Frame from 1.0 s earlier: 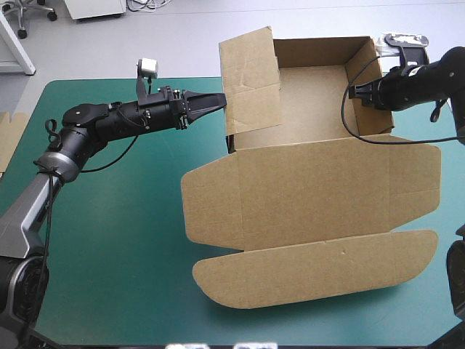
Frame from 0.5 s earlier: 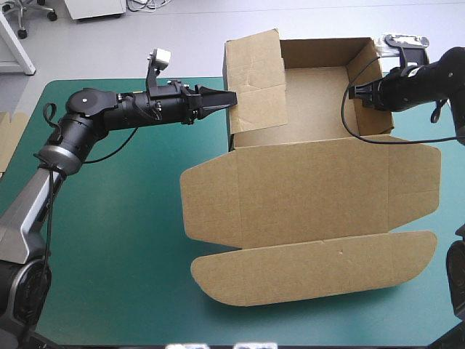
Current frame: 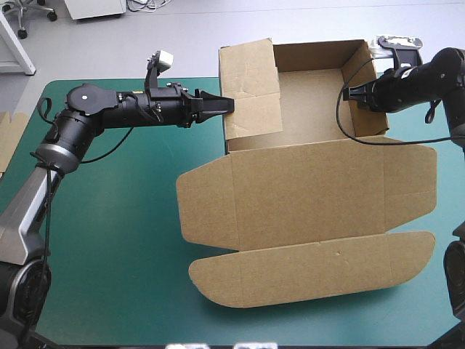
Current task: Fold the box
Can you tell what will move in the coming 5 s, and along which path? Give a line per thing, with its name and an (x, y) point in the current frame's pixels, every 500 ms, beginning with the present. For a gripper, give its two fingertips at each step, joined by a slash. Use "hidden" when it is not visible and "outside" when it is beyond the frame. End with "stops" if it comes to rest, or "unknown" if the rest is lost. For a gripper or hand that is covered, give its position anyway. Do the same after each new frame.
brown cardboard box: (306, 177) (303, 178) (294, 179) (284, 182) (276, 185) (270, 187) (264, 189) (262, 191) (263, 194) (262, 197) (259, 200)
left gripper: (234, 103)/(234, 108) (227, 104)/(227, 109) (227, 106)/(224, 110) (224, 109)/(218, 112) (216, 112)/(210, 114) (211, 115)/(205, 117) (206, 119)/(200, 120) (204, 122)/(198, 123) (206, 126)/(200, 126) (207, 129)/(201, 130) (208, 132)/(202, 133)
right gripper: (357, 105)/(364, 107) (357, 106)/(363, 108) (349, 108)/(355, 110) (340, 112)/(347, 113) (331, 116)/(338, 118) (325, 120)/(332, 122) (319, 125)/(325, 125) (316, 128)/(322, 129) (315, 132)/(321, 132) (313, 135)/(319, 136) (310, 140)/(316, 140)

